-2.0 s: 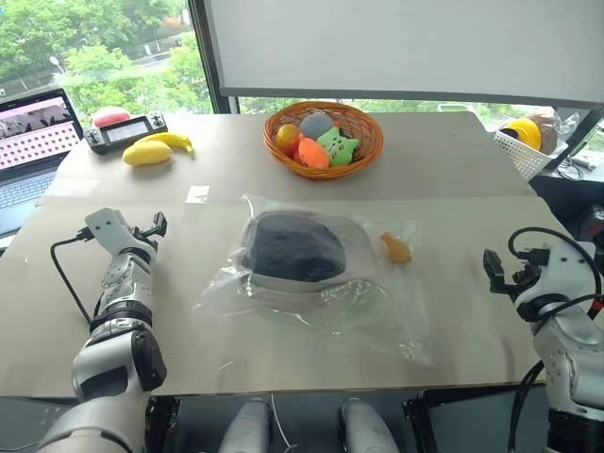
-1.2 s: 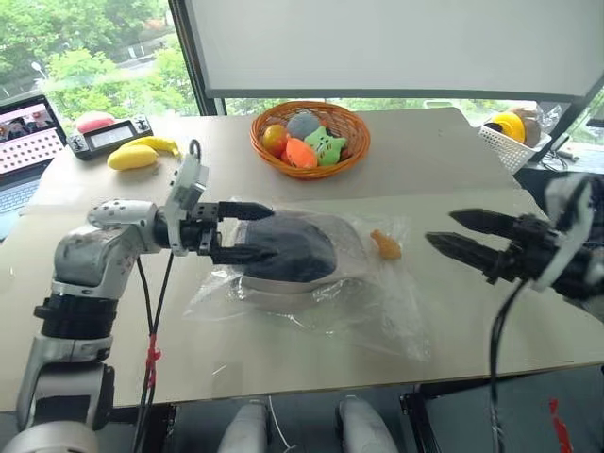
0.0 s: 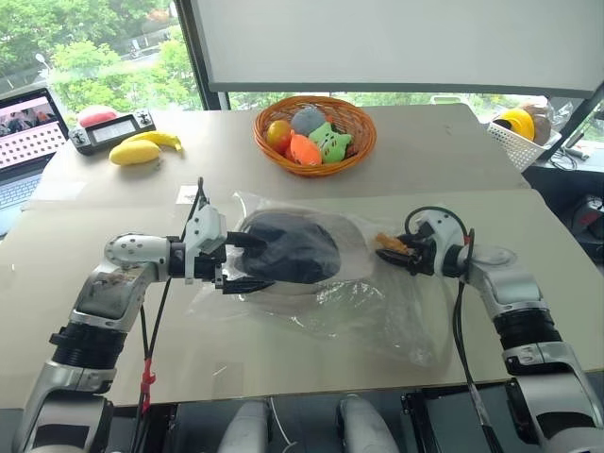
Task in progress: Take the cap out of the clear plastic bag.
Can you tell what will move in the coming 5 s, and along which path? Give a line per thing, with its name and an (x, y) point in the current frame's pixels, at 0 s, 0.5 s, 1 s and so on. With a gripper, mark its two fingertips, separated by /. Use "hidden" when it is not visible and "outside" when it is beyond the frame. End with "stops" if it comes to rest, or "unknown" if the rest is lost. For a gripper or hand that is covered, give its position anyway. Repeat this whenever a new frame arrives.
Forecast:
beige cap with dark lining: (304, 257) (300, 257) (296, 258) (299, 256) (303, 253) (314, 245) (326, 236) (333, 231) (327, 226) (286, 208) (274, 199)
clear plastic bag: (318, 274) (315, 273) (310, 273) (314, 271) (321, 269) (331, 264) (341, 259) (347, 254) (339, 250) (300, 233) (287, 223)
small brown toy chicken piece: (393, 245) (420, 233) (455, 220) (464, 220) (467, 224) (475, 227) (484, 230) (486, 231) (485, 231) (488, 233) (483, 231)
left gripper: (267, 243)/(276, 282) (268, 248)/(277, 287) (270, 254)/(279, 293) (272, 263)/(281, 307) (277, 276)/(283, 327) (286, 261)/(287, 304) (295, 247)/(292, 281) (301, 242)/(297, 265) (295, 247)/(292, 252) (251, 228)/(249, 231) (238, 215)/(235, 230)
right gripper: (376, 251)/(394, 238) (407, 237)/(423, 230) (443, 219)/(460, 216) (421, 256)/(439, 236) (375, 328)/(380, 277) (366, 320)/(377, 274) (358, 312)/(374, 270) (353, 305)/(373, 266) (349, 303)/(370, 265) (345, 305)/(367, 268) (343, 305)/(366, 268)

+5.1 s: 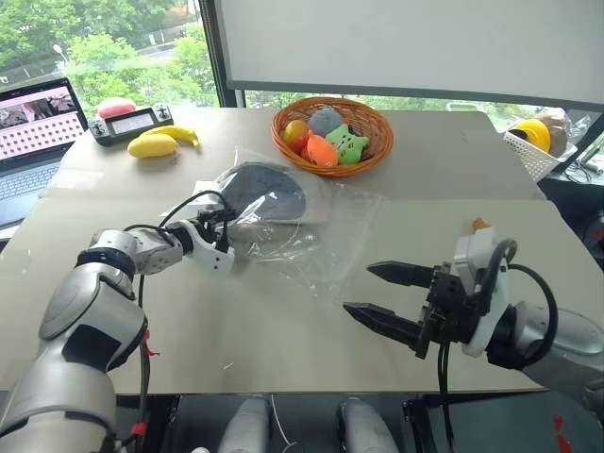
beige cap with dark lining: (273, 197) (263, 198) (274, 197) (276, 198) (277, 200) (278, 202) (278, 203) (267, 202) (241, 201) (219, 203) (219, 202)
clear plastic bag: (285, 222) (276, 223) (286, 222) (289, 223) (290, 224) (291, 225) (291, 226) (277, 226) (245, 224) (220, 221) (218, 225)
small brown toy chicken piece: (481, 230) (470, 225) (484, 232) hidden hidden hidden hidden hidden (465, 226) hidden hidden
left gripper: (237, 212)/(233, 231) (213, 210)/(213, 244) (264, 237)/(270, 274) (294, 253)/(298, 283) (307, 260)/(308, 278) (319, 268)/(318, 274) (321, 269)/(319, 273) (292, 269)/(290, 273) (218, 259)/(218, 266) (151, 236)/(156, 254) (134, 233)/(152, 269)
right gripper: (343, 305)/(366, 268) (342, 303)/(363, 265) (337, 295)/(358, 256) (339, 292)/(361, 253) (341, 293)/(364, 253) (342, 293)/(367, 254) (343, 293)/(368, 253) (343, 294)/(367, 254) (341, 294)/(364, 253) (336, 292)/(355, 251) (333, 294)/(351, 253)

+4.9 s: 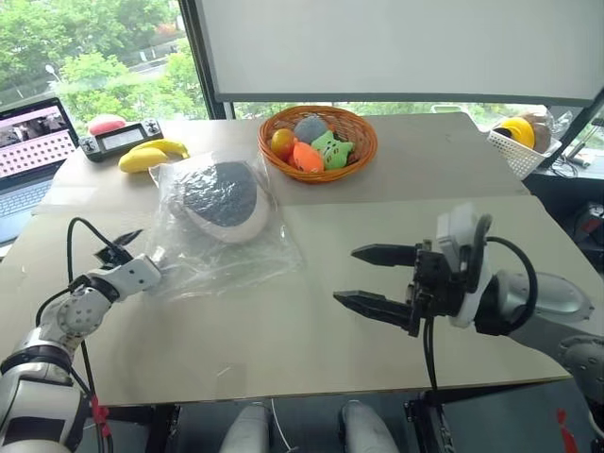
beige cap with dark lining: (223, 201) (205, 206) (213, 200) (211, 200) (210, 199) (211, 198) (213, 198) (207, 199) (192, 193) (196, 193) (203, 195)
clear plastic bag: (223, 224) (201, 229) (214, 224) (212, 224) (210, 221) (211, 220) (210, 220) (203, 217) (191, 208) (194, 211) (200, 218)
small brown toy chicken piece: hidden hidden (467, 226) (462, 224) (459, 222) (461, 223) (459, 222) (454, 220) (449, 219) (452, 220) (455, 222)
left gripper: (143, 229)/(159, 267) (96, 249)/(126, 277) (140, 216)/(173, 237) (200, 228)/(220, 260) (213, 234)/(232, 271) (214, 236)/(234, 273) (219, 238)/(240, 275) (238, 255)/(255, 290) (225, 281)/(250, 290) (197, 264)/(222, 257) (201, 241)/(225, 242)
right gripper: (332, 294)/(350, 253) (335, 292)/(354, 254) (337, 291)/(355, 255) (335, 291)/(352, 257) (292, 284)/(308, 245) (274, 258)/(288, 211) (275, 251)/(278, 244) (264, 246)/(267, 243) (253, 219)/(256, 216) (253, 222)/(256, 219) (253, 240)/(256, 237)

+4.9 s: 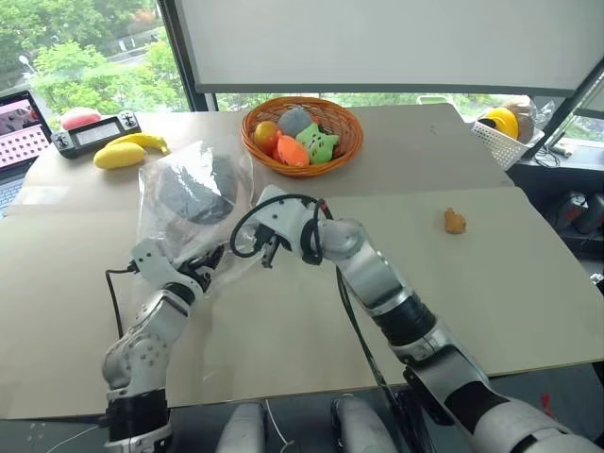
beige cap with dark lining: (200, 193) (213, 200) (217, 201) (224, 210) (229, 224) (227, 203) (219, 233) (226, 244) (227, 253) (234, 281) (243, 302)
clear plastic bag: (197, 217) (210, 220) (212, 223) (216, 230) (224, 239) (224, 219) (217, 232) (219, 241) (214, 230) (203, 223) (196, 204)
left gripper: (204, 243)/(225, 244) (189, 229)/(225, 230) (199, 239)/(233, 253) (209, 252)/(231, 266) (216, 260)/(227, 266) (223, 245)/(231, 250) (213, 284)/(220, 288) (222, 292)/(225, 294) (227, 298)/(229, 301) (212, 320)/(214, 323) (199, 327)/(199, 331)
right gripper: (252, 236)/(255, 233) (259, 257)/(261, 254) (259, 255)/(262, 253) (262, 254)/(265, 251) (263, 252)/(266, 250) (267, 253)/(270, 250) (267, 254)/(270, 252) (270, 254)/(273, 251) (277, 242)/(279, 239) stops

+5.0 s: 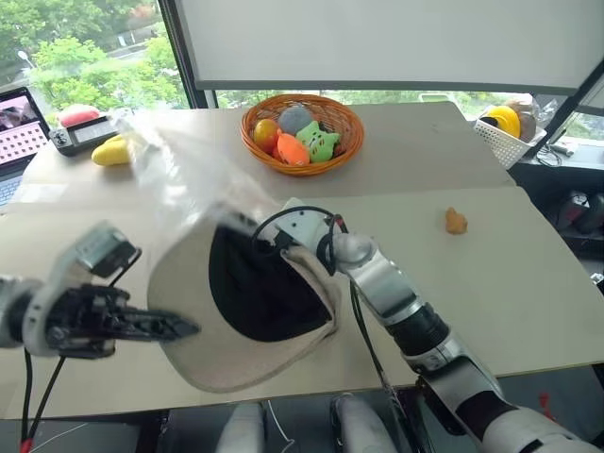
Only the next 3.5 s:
beige cap with dark lining: (243, 302) (238, 330) (232, 359) (210, 330) (166, 186) (154, 156) (165, 186) (176, 217)
clear plastic bag: (196, 204) (193, 214) (190, 225) (193, 206) (214, 225) (243, 237) (275, 245) (308, 252)
small brown toy chicken piece: (456, 221) (450, 218) (443, 216) (437, 214) (444, 217) stops
left gripper: (199, 327)/(199, 331) (182, 375)/(182, 379) (165, 422)/(165, 426) (139, 364)/(139, 369) (156, 232)/(159, 236) (172, 197)/(175, 200) (182, 219)/(184, 222) (192, 241)/(193, 244)
right gripper: (274, 240)/(277, 237) (274, 241)/(277, 238) (274, 241)/(277, 238) (277, 242)/(280, 239) (284, 243)/(287, 240) (306, 240)/(310, 235) (332, 242)/(337, 232) (357, 243)/(363, 228)

